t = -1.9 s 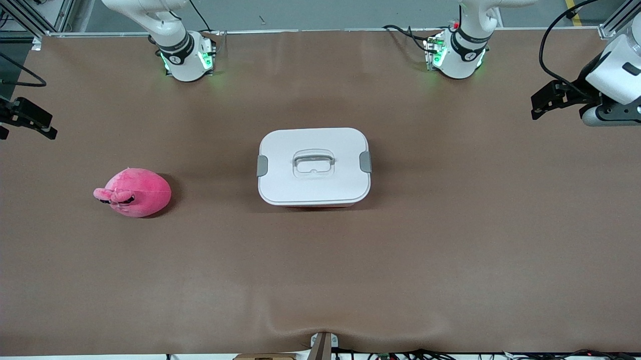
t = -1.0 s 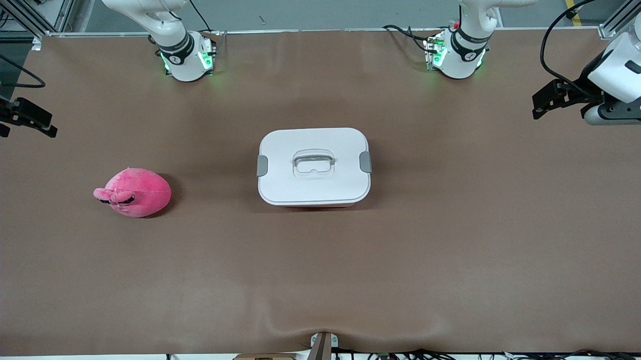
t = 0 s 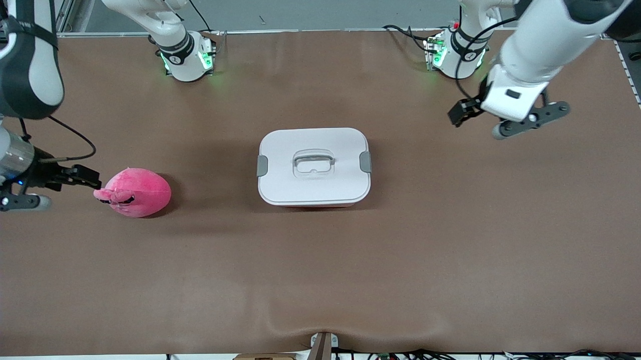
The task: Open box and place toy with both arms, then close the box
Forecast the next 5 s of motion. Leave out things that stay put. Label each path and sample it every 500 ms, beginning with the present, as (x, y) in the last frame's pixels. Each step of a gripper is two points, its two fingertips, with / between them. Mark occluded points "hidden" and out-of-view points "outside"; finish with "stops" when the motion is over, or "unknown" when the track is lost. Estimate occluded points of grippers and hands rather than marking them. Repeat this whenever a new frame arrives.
robot's left gripper: (457, 124)/(494, 110) (403, 129)/(428, 107) (368, 132)/(382, 106) (342, 136)/(347, 109) (330, 144)/(329, 117) (317, 151)/(316, 126) (313, 157)/(313, 133) (317, 163)/(316, 142) (316, 168)/(315, 149) (315, 163)/(314, 156) (314, 162)/(314, 161)
robot's right gripper: (61, 187)/(98, 186) (84, 202)/(118, 198) (102, 195)/(130, 192) (109, 194)/(130, 191) (110, 197)/(129, 194) (115, 195)/(125, 193) (118, 195)/(119, 194) (105, 191)/(106, 191) (103, 189)/(104, 189) (114, 181)/(115, 180) (120, 181)/(121, 180)

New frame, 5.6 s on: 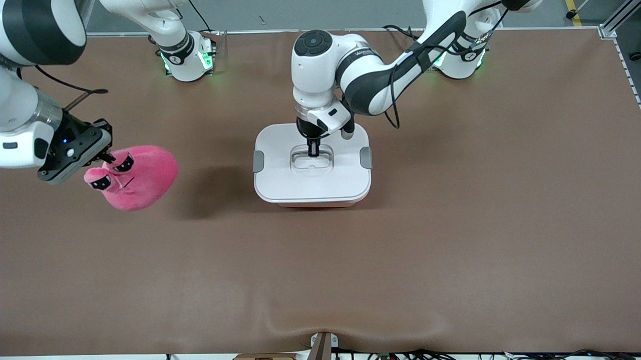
pink plush toy: (134, 178) (182, 161) (220, 159) (255, 164) (279, 161) (282, 160) (282, 157) (287, 161) (319, 169) (327, 171) (327, 171)
white box lid with grey handle: (312, 162) (340, 172) (374, 182) (411, 191) (444, 197) (474, 188) (490, 187) (494, 186) (492, 185) (486, 183) (454, 175)
robot's left gripper: (313, 155)/(313, 154) (339, 164)/(338, 162) (379, 181)/(379, 179) (413, 189)/(413, 186) (450, 195)/(450, 193) (480, 187)/(481, 185) (495, 186)/(497, 184) (500, 185)/(502, 183) (500, 184)/(501, 182) (494, 183)/(495, 181) (456, 171)/(457, 169)
robot's right gripper: (111, 159)/(112, 158) (157, 132)/(158, 132) (211, 130)/(212, 129) (247, 149)/(247, 149) (273, 138)/(273, 137) (277, 135)/(277, 134) (277, 134)/(277, 134) (279, 136)/(279, 135) (281, 145)/(276, 129) (265, 161)/(258, 132) (217, 164)/(227, 131)

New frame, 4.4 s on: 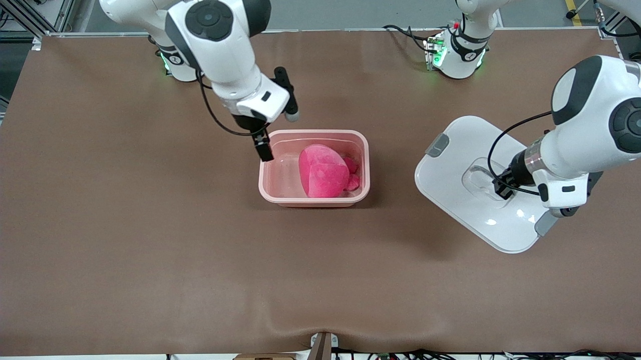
white box lid with grey handle: (490, 184) (458, 176) (426, 168) (387, 165) (359, 169) (341, 163) (324, 157) (317, 160) (316, 164) stops
robot's left gripper: (496, 183)/(498, 181) (461, 173)/(462, 171) (430, 166)/(431, 164) (390, 161)/(390, 159) (359, 164)/(359, 162) (339, 155)/(339, 153) (324, 150)/(324, 148) (316, 156)/(317, 154) (316, 157)/(316, 156) stops
robot's right gripper: (270, 158)/(262, 129) (223, 167)/(230, 134) (131, 167)/(156, 135) (51, 153)/(91, 131) outside/(40, 132) (8, 128)/(47, 131) (13, 131)/(52, 134) (10, 136)/(49, 138) (12, 143)/(51, 146) outside/(36, 143) (6, 141)/(46, 142)

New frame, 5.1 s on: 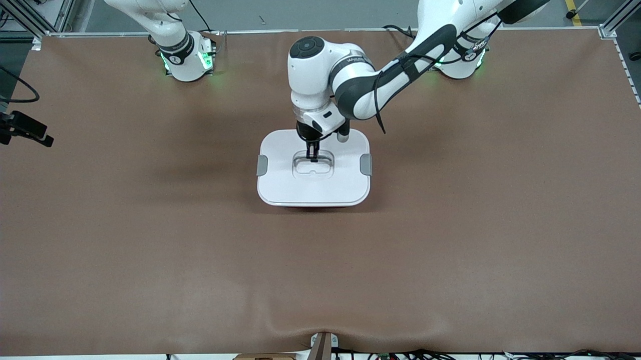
robot's left gripper: (314, 161)/(314, 159) (314, 160)/(314, 159) (314, 160)/(314, 158) (314, 157)/(314, 156) (315, 157)/(315, 155) (316, 159)/(317, 153) (316, 164)/(320, 143) (332, 161)/(334, 136) (384, 178)/(393, 147) (441, 198)/(459, 169) (489, 196)/(517, 175)
robot's right gripper: (10, 141)/(50, 143) (14, 143)/(53, 145) (17, 141)/(56, 143) (22, 143)/(61, 144) (27, 144)/(67, 144) (21, 143)/(62, 144) stops

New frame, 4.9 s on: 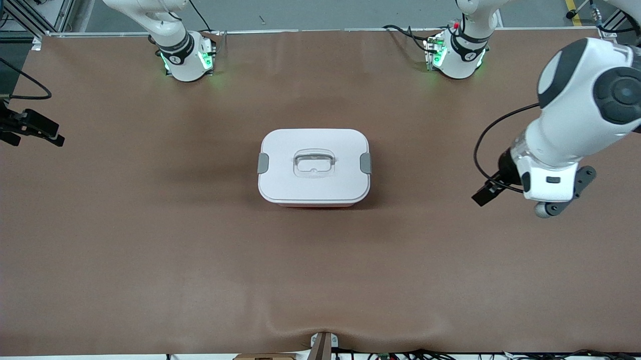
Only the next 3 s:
robot's left gripper: (477, 199)/(502, 175) (513, 191)/(546, 176) (547, 172)/(585, 163) (557, 152)/(601, 146) (541, 128)/(582, 125) (535, 124)/(576, 121) (532, 121)/(574, 118)

